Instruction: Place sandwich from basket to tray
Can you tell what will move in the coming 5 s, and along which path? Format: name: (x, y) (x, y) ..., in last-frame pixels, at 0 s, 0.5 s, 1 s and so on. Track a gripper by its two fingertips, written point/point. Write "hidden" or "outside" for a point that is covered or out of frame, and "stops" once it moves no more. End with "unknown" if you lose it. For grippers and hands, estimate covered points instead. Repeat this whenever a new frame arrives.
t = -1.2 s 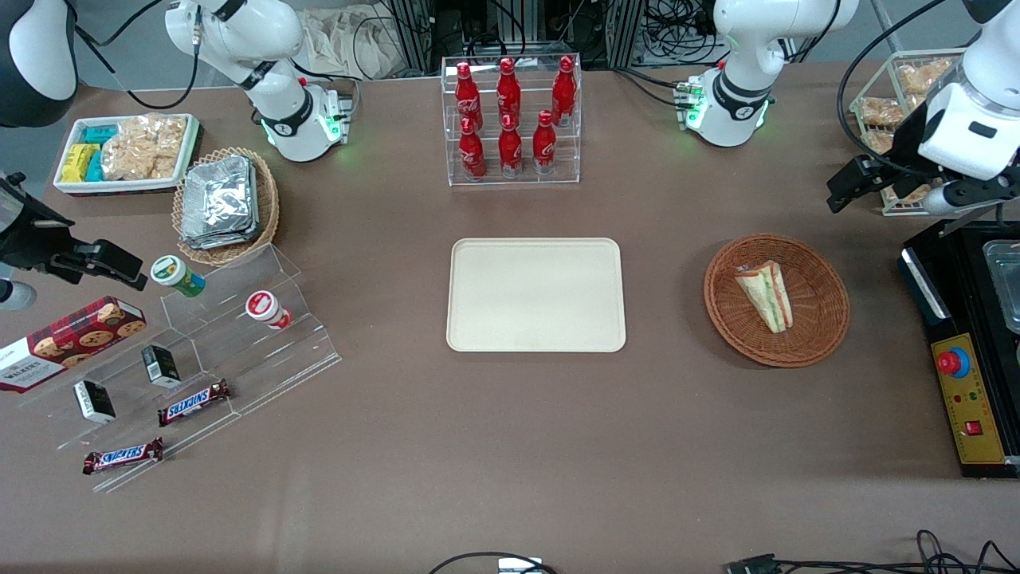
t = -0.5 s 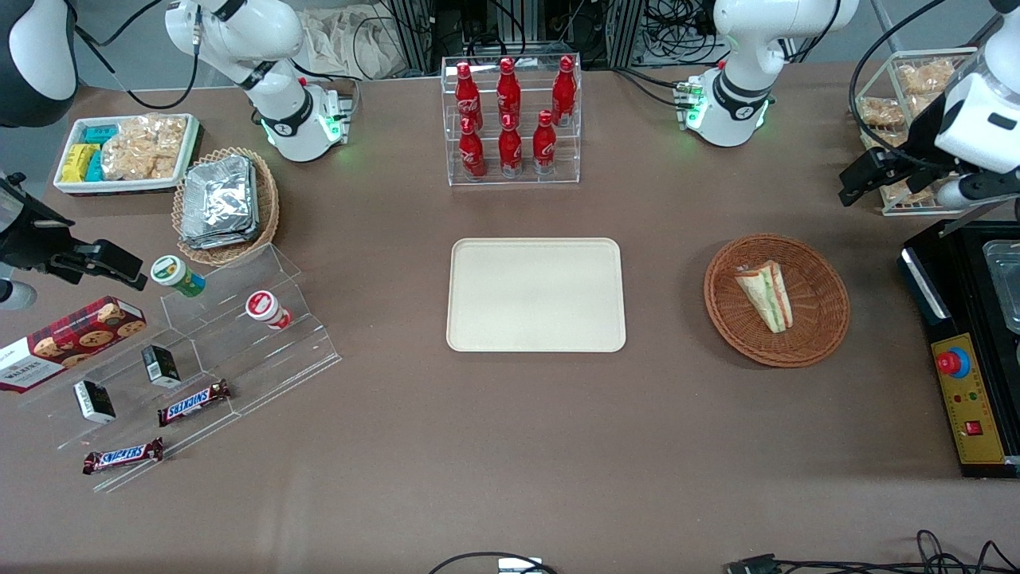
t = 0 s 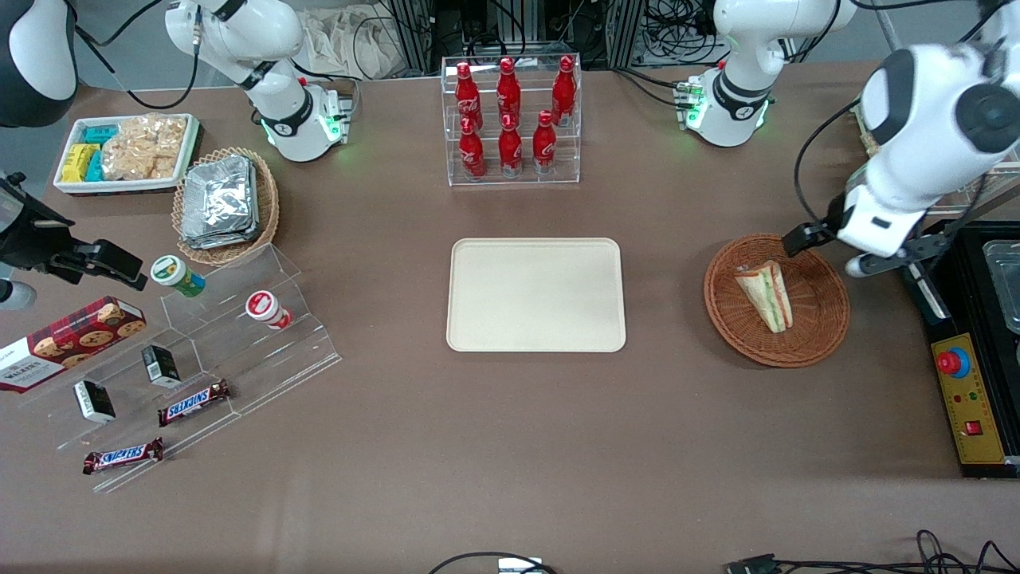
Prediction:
wrapped triangular sandwich: (767, 295) (767, 295) (767, 295) (767, 295) (767, 295) (767, 295) (768, 293) (782, 276) (833, 220) (778, 229) (702, 251)
gripper: (791, 252)/(839, 237) (761, 267)/(803, 255) (765, 286)/(804, 273) (769, 292)/(810, 278) (768, 293)/(808, 278) (755, 294)/(793, 281) (764, 292)/(778, 287) (780, 272)/(787, 270) (841, 202)/(850, 200) (757, 188)/(767, 188) (631, 187)/(640, 186)

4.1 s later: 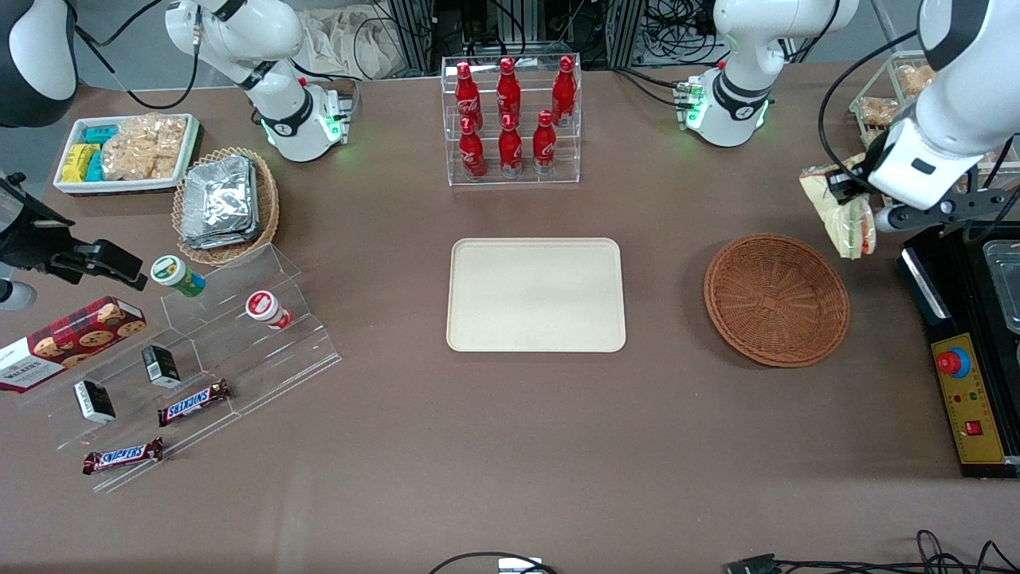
wrapped triangular sandwich: (841, 210) (766, 232) (690, 254) (615, 276) (602, 291) stops
gripper: (840, 197)/(850, 195) (731, 186)/(741, 185) (628, 195)/(637, 194) (604, 261)/(612, 261) (601, 284)/(608, 284) (601, 289)/(607, 289) (591, 286)/(611, 287) (581, 285)/(623, 285) (582, 292)/(626, 291) (629, 274)/(683, 263) (713, 258)/(772, 241)

